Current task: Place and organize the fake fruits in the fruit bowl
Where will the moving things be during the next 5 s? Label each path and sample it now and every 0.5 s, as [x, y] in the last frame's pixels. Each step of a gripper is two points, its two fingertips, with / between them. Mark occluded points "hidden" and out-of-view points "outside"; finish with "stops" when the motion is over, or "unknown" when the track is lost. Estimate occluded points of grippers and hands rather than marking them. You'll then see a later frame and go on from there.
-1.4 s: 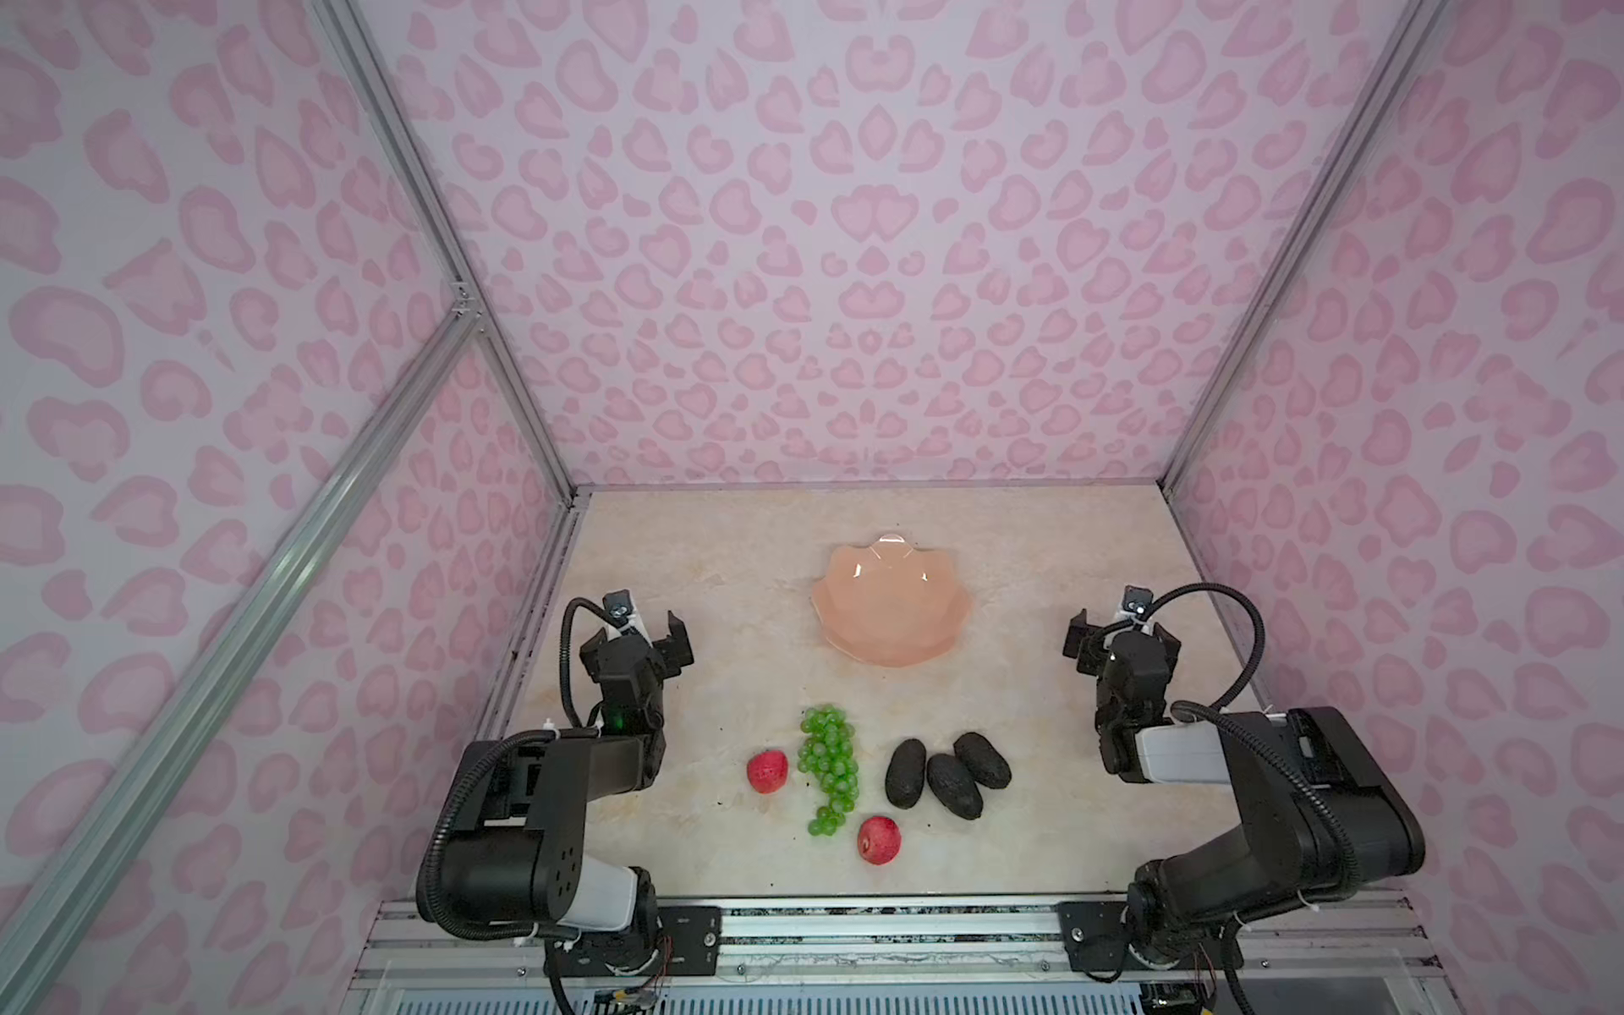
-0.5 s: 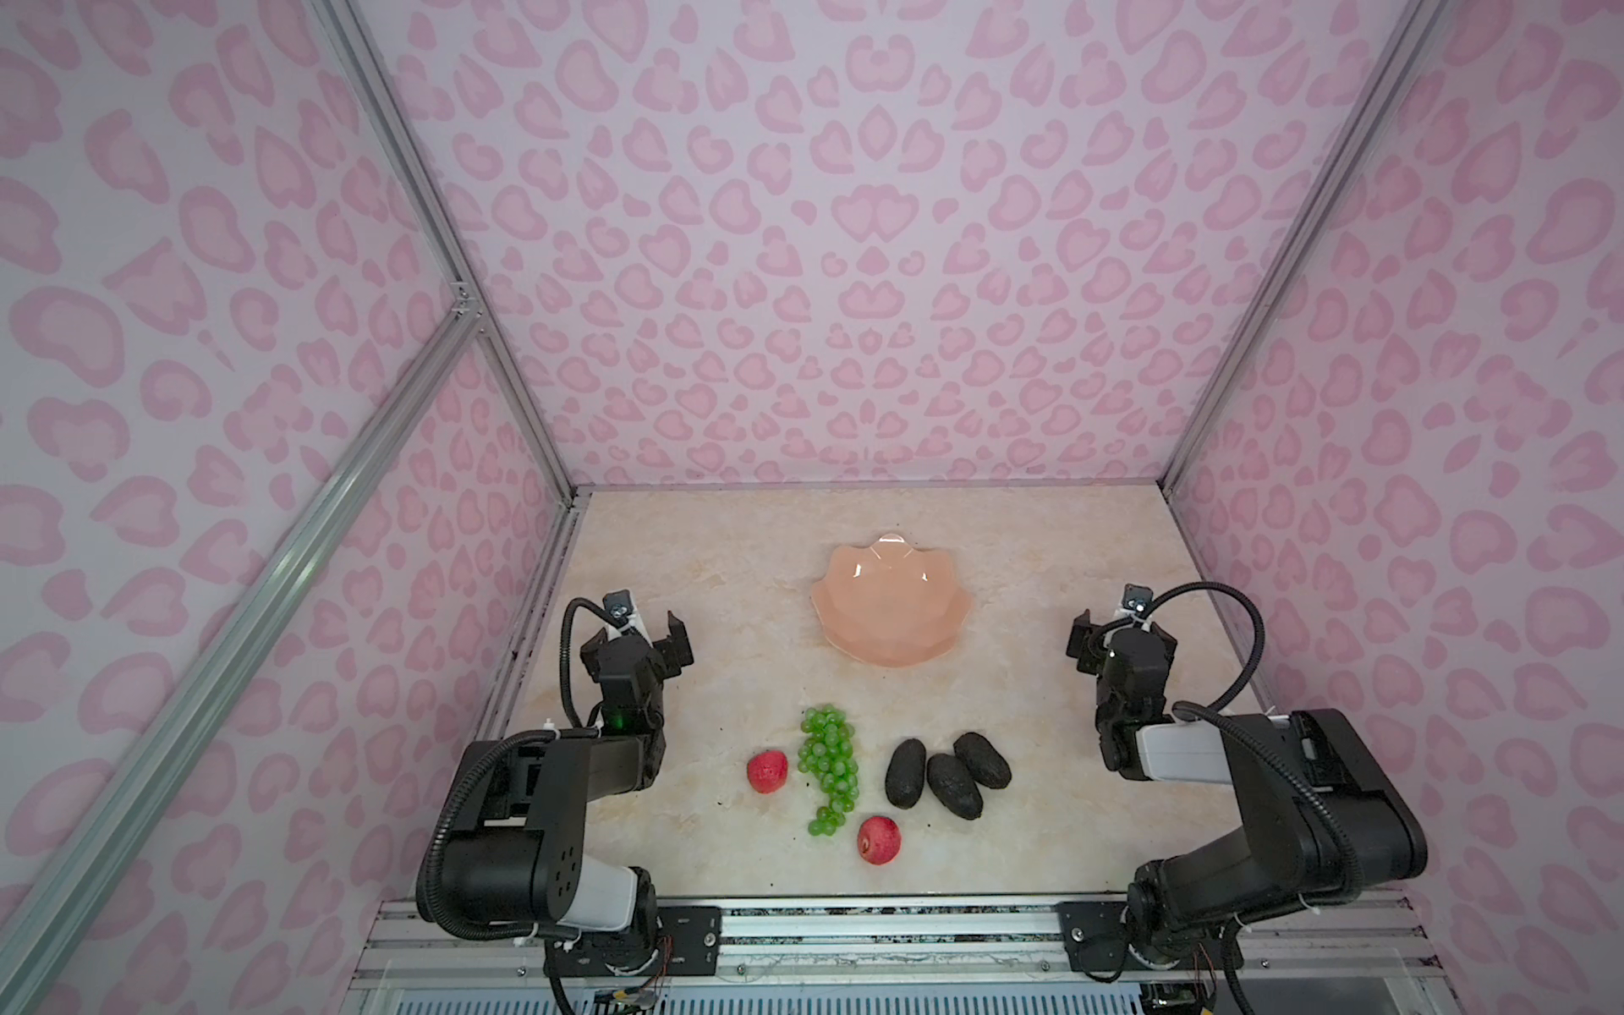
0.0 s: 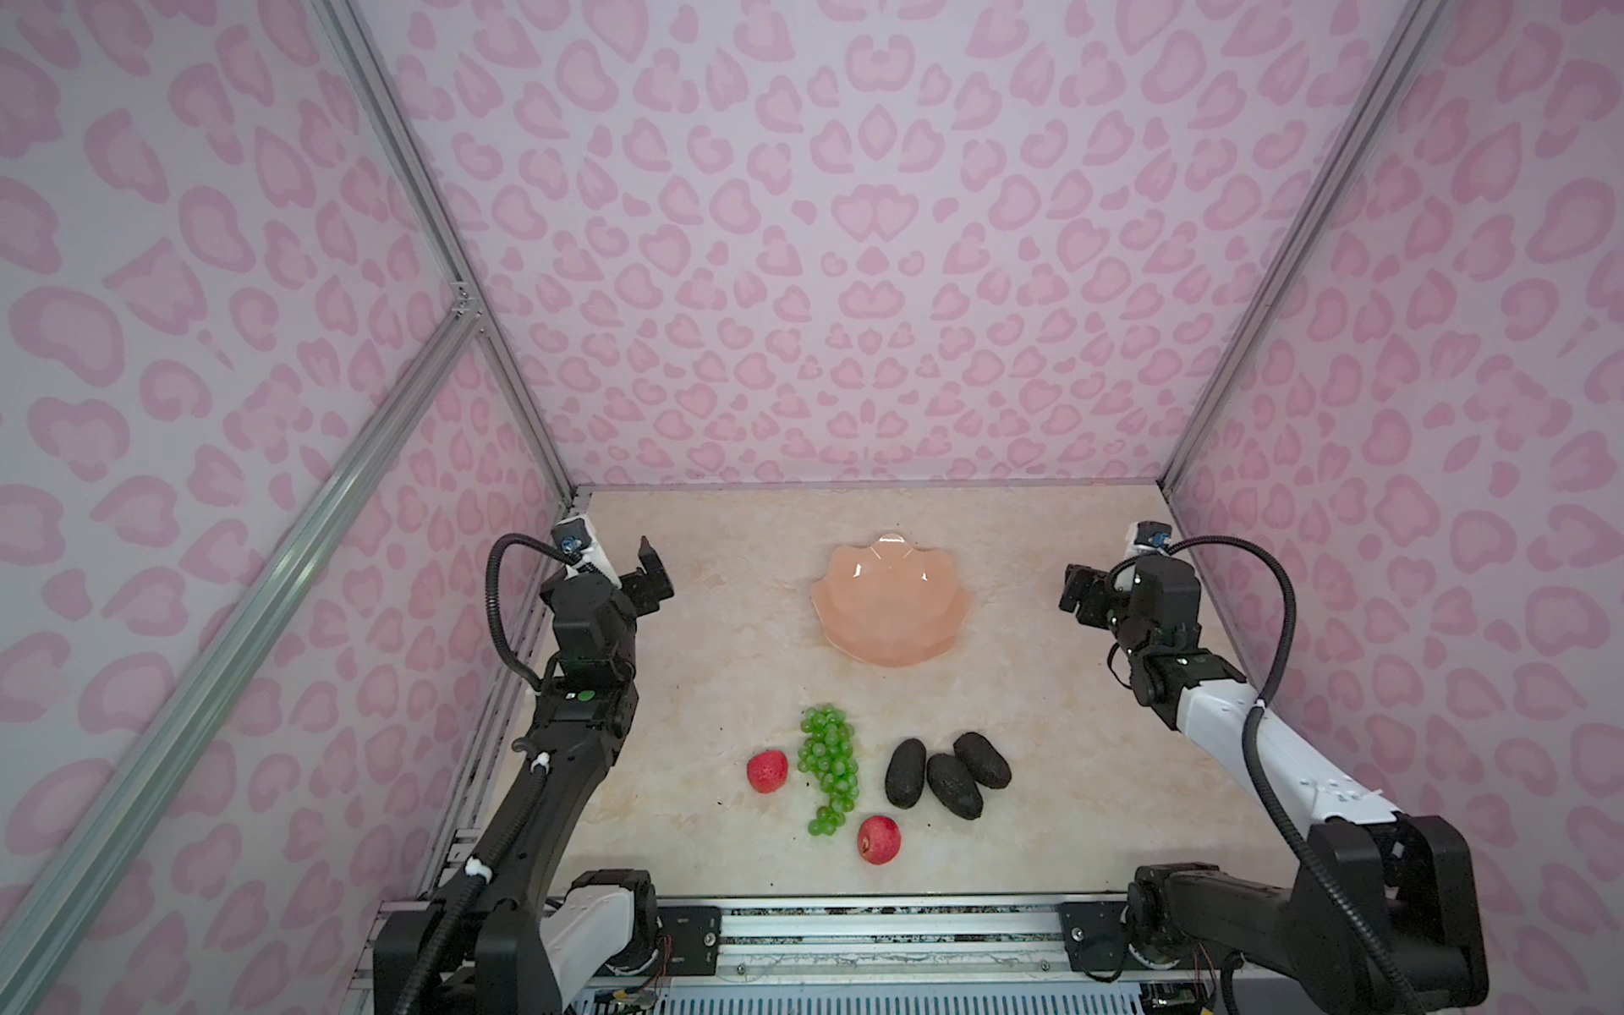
dark avocado: [982, 759] [982, 759] [982, 759] [990, 753] [956, 646] [907, 593] [890, 596] stops
robot's left gripper: [576, 562]/[645, 542] [577, 585]/[647, 563] [582, 585]/[652, 565] [583, 586]/[653, 567] [589, 590]/[658, 570] [644, 663]/[705, 640] [702, 748]/[761, 726] [726, 769]/[781, 754] [740, 770]/[777, 761] [803, 613]/[839, 611] [848, 605]/[879, 604]
robot's right gripper: [1067, 569]/[1127, 582] [965, 708]/[1018, 696] [958, 756]/[1002, 748] [977, 751]/[1003, 749] [960, 631]/[985, 630] [894, 584]/[915, 582] [873, 595]/[900, 591] [885, 551]/[934, 548] [927, 561]/[979, 563] [957, 584]/[1014, 585] [984, 653]/[1040, 654]

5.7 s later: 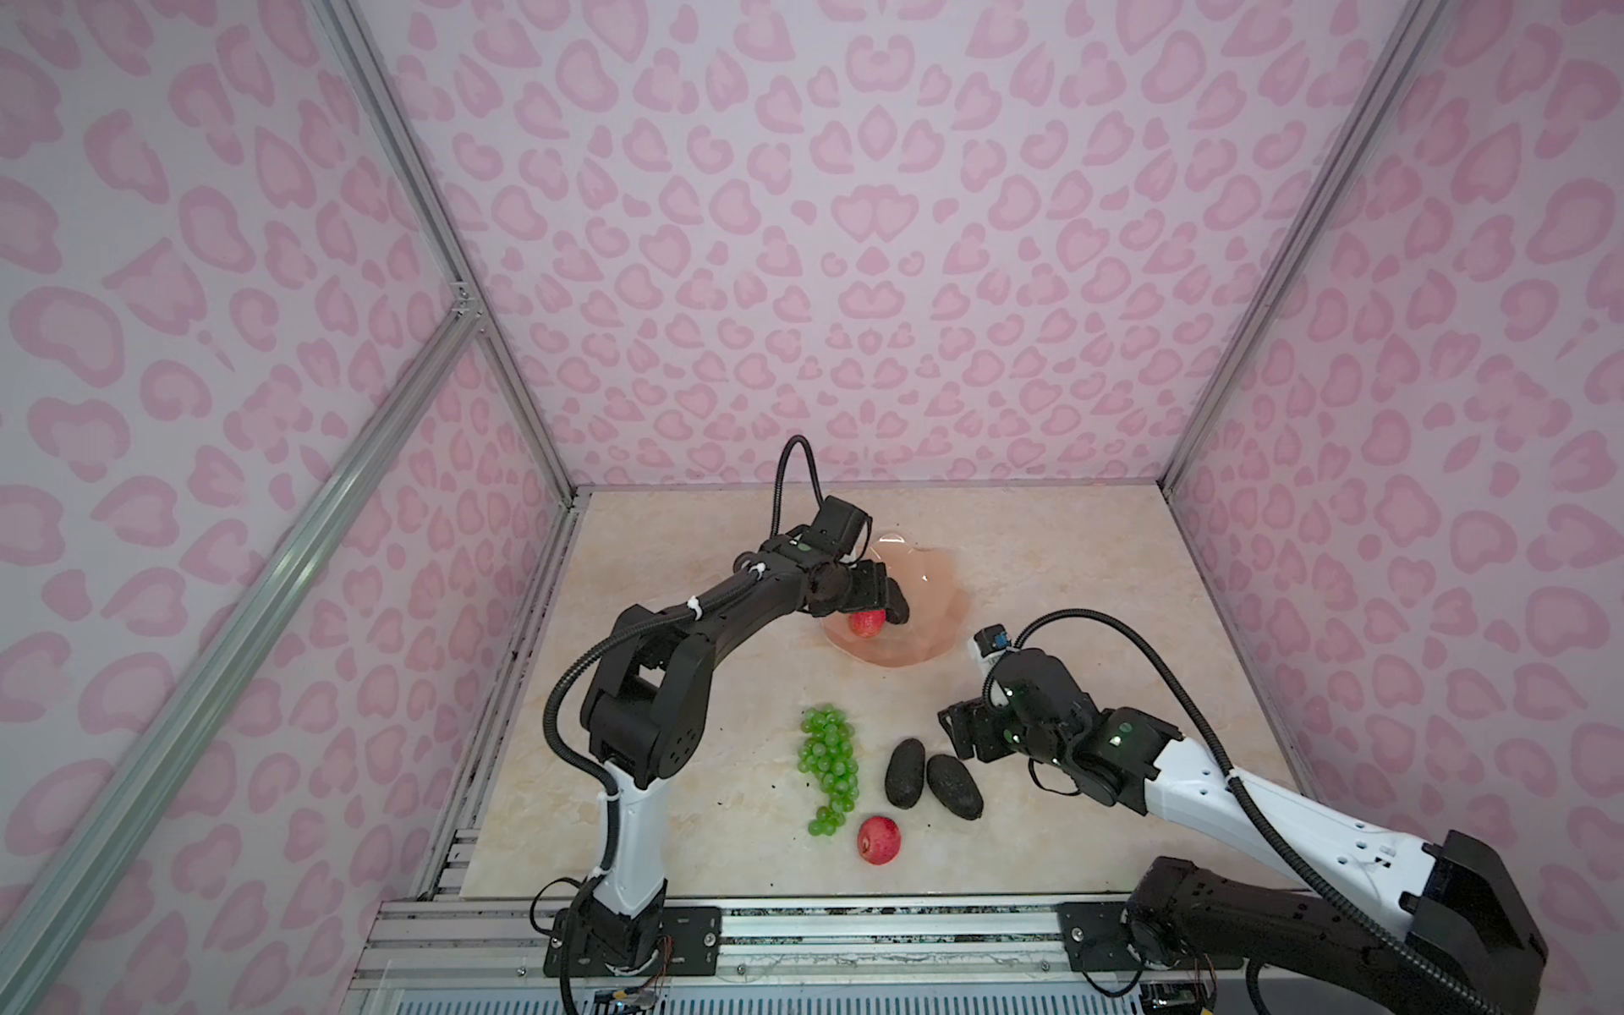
dark avocado: [954, 787] [952, 784] [954, 702] [946, 608] [918, 598] stops
robot's left gripper: [843, 599]/[886, 593] [710, 538]/[770, 520] [669, 562]/[728, 537] [660, 583]/[721, 560] [673, 619]/[733, 601] [740, 642]/[794, 633] [852, 720]/[905, 732] [877, 753]/[927, 769] [896, 755]/[925, 767] [899, 741]/[941, 763] [903, 765]/[934, 781]
robot's right gripper: [941, 717]/[992, 701] [931, 789]/[964, 773] [951, 728]/[974, 721] [927, 580]/[951, 582] [907, 591]/[929, 594] [913, 555]/[955, 562] [962, 585]/[1017, 594] [983, 588]/[1038, 600] [993, 589]/[1047, 604] stops

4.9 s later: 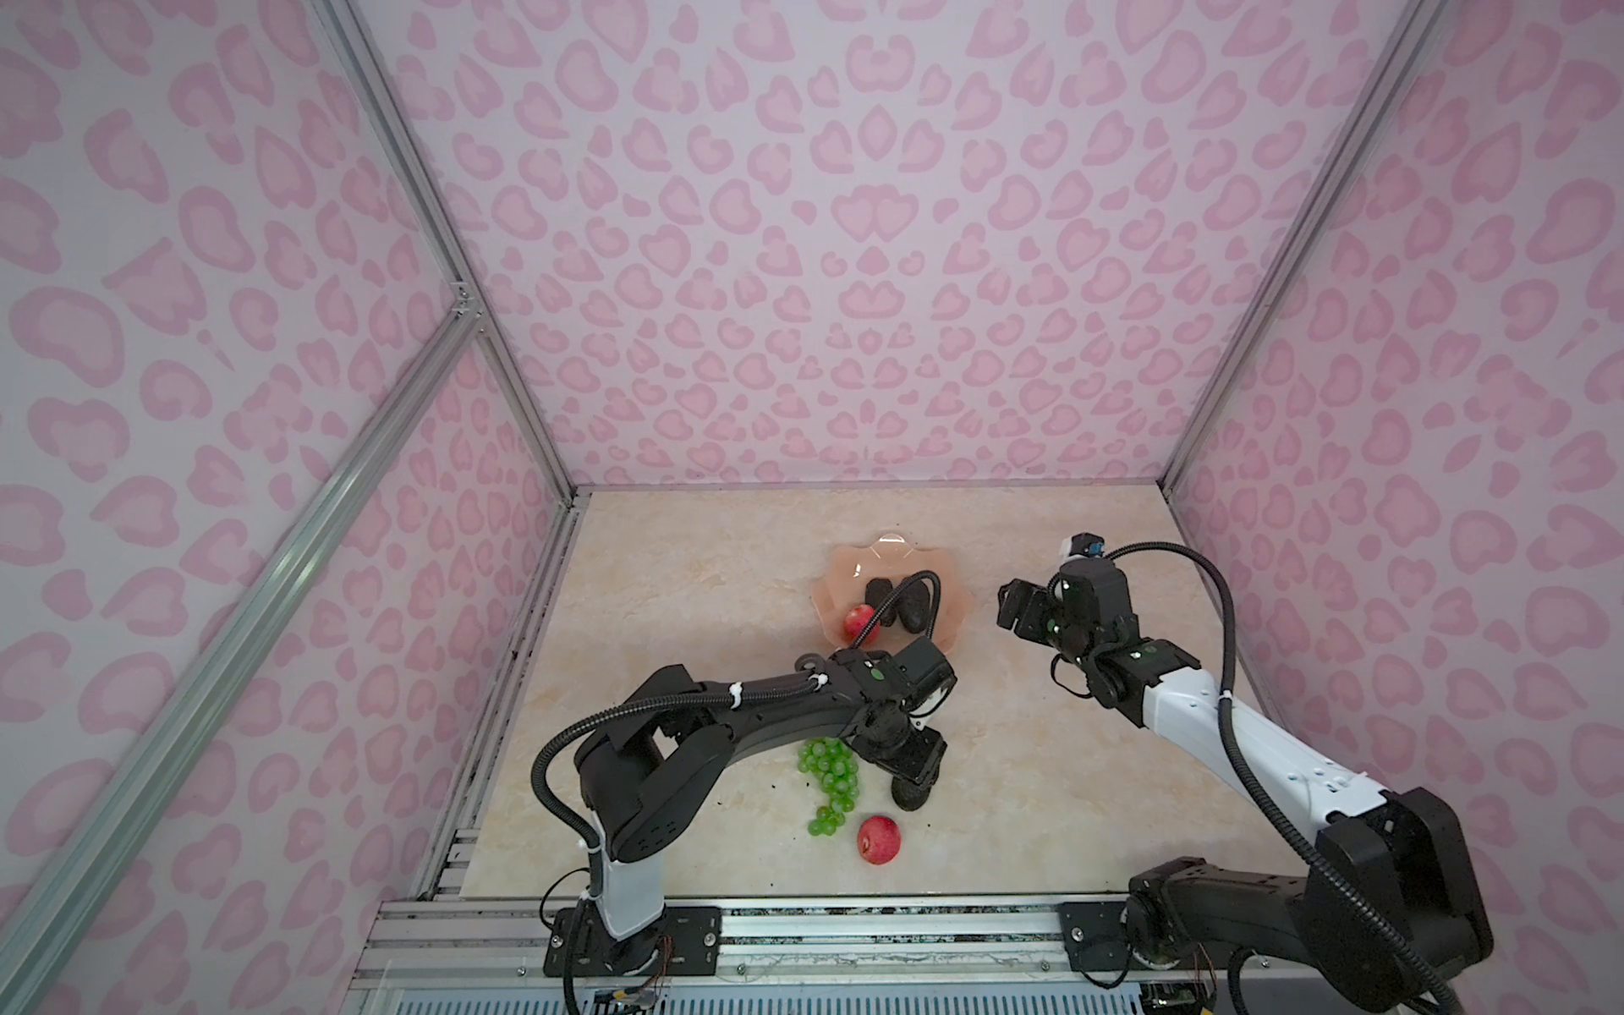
dark avocado: [913, 776] [911, 741] [901, 626] [902, 616] [906, 629] stops
red apple: [878, 837] [878, 837] [878, 837] [878, 837] [878, 837] [878, 837] [878, 837] [878, 837] hidden [913, 760] [956, 619]
robot's left gripper: [902, 764]/[936, 781] [901, 726]/[928, 741] [880, 578]/[903, 598] [894, 594]/[912, 616] [903, 609]/[921, 633] [900, 604]/[928, 636] [789, 566]/[834, 574] [645, 566]/[704, 547] [647, 575]/[705, 557] [647, 575]/[705, 557] [660, 595]/[715, 577]
robot's right gripper: [1002, 591]/[1055, 608] [1012, 589]/[1065, 607] [1036, 596]/[1089, 616] [1050, 603]/[1104, 625] [1049, 608]/[1102, 630] [1045, 610]/[1098, 631] [920, 715]/[968, 697] [850, 843]/[881, 797] [865, 838]/[885, 813] [895, 750]/[910, 741] [949, 586]/[964, 588]

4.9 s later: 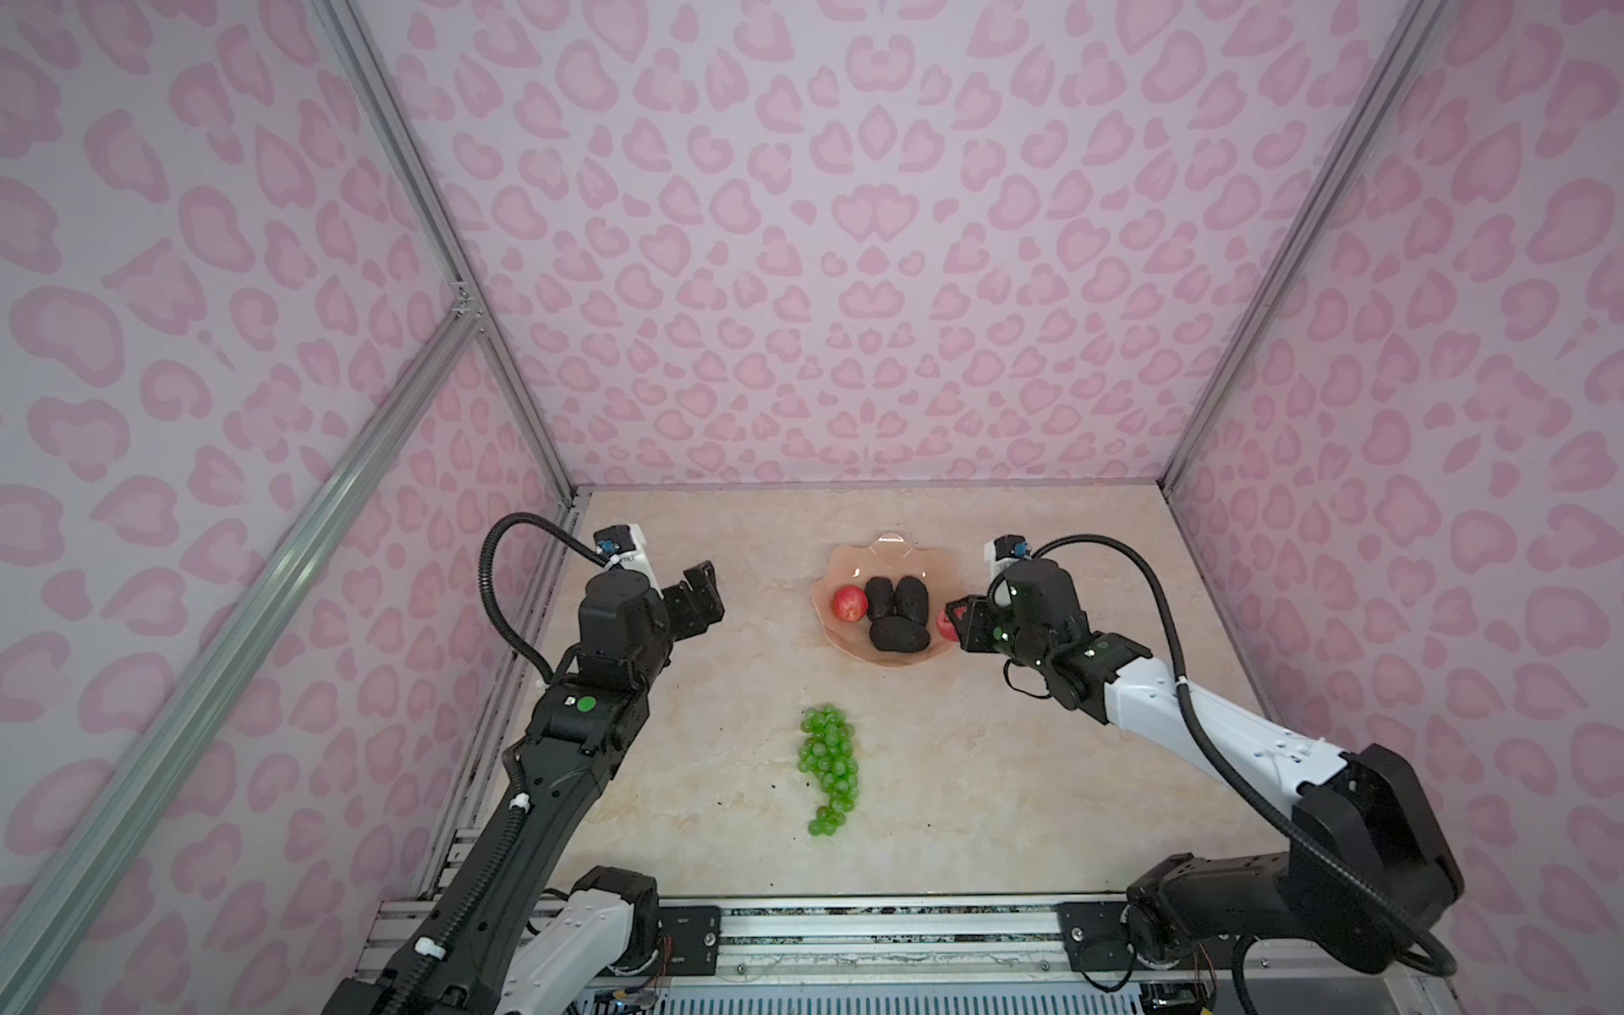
green grape bunch: [827, 766] [827, 766] [827, 766] [827, 766] [827, 766] [829, 756] [832, 726] [852, 659] [900, 602] [877, 623] [874, 624]
robot's left gripper: [653, 584]/[710, 566] [685, 636]/[735, 618] [759, 701]/[809, 690] [771, 695]/[825, 689] [690, 649]/[746, 639] [677, 656]/[736, 647] [676, 653]/[736, 645] [678, 645]/[738, 637] [680, 639]/[741, 631] [682, 631]/[743, 624] [659, 611]/[728, 604]
robot's right gripper: [947, 609]/[963, 610] [939, 585]/[952, 588] [929, 586]/[956, 592] [912, 586]/[949, 586] [810, 750]/[856, 723] [808, 751]/[853, 730] [811, 732]/[823, 726] [846, 636]/[856, 634] [898, 571]/[909, 572] [863, 565]/[909, 565] [934, 533]/[983, 532]

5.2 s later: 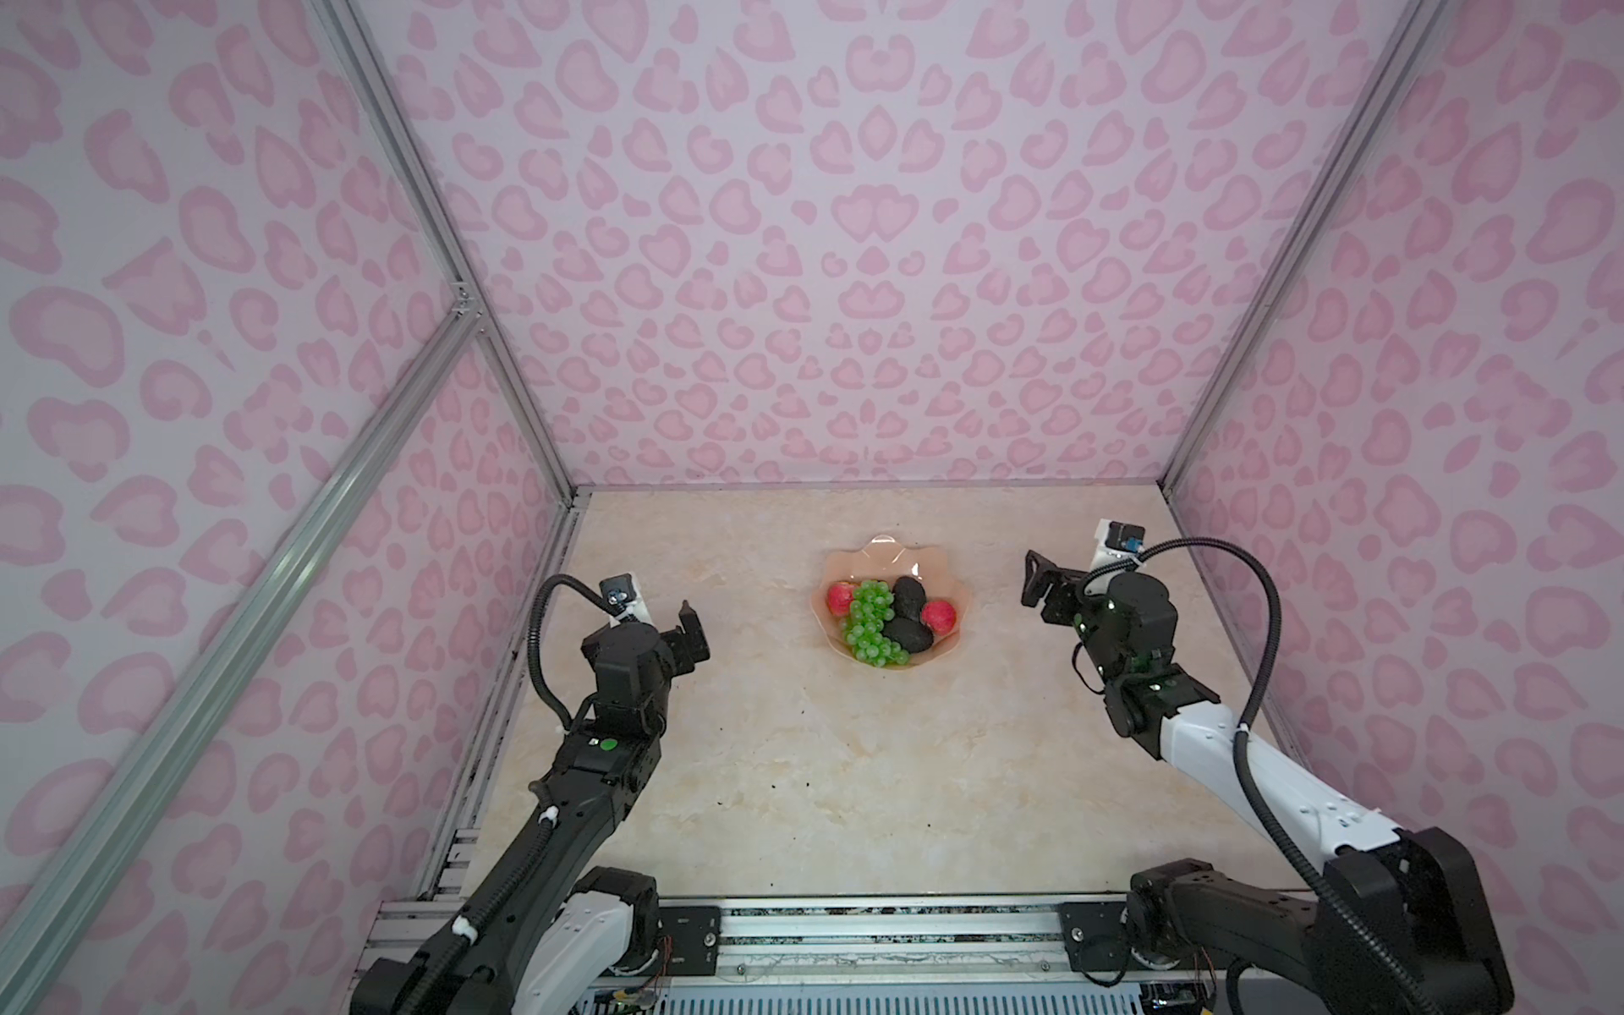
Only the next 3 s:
robot's right gripper: [1030, 555]/[1091, 565] [1108, 633]/[1175, 656] [1072, 613]/[1138, 622] stops

